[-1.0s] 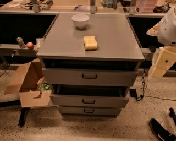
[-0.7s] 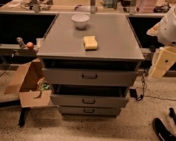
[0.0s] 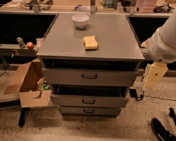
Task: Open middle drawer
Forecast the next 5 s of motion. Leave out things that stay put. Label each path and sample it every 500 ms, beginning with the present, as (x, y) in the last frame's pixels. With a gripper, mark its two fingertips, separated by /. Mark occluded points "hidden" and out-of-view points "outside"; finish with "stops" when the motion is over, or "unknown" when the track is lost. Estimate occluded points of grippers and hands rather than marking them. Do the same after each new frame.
robot gripper: (141, 45)/(147, 90) (129, 66)/(136, 106) (120, 83)/(126, 119) (119, 85)/(125, 120) (117, 90)/(123, 123) (114, 95)/(120, 125) (111, 96)/(117, 124) (110, 96)/(114, 122) (109, 96)/(112, 119) (108, 97)/(110, 115) (108, 101)/(109, 113)

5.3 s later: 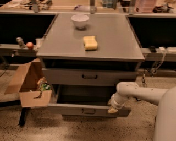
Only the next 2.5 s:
gray drawer with black handle: (89, 101) (89, 101) (89, 102) (89, 102) (89, 104) (89, 106)
robot gripper: (108, 104)/(109, 112) (108, 103)/(110, 118) (108, 103)/(111, 124) (108, 104)/(112, 127) (108, 108)/(111, 126) (108, 113)/(111, 125)

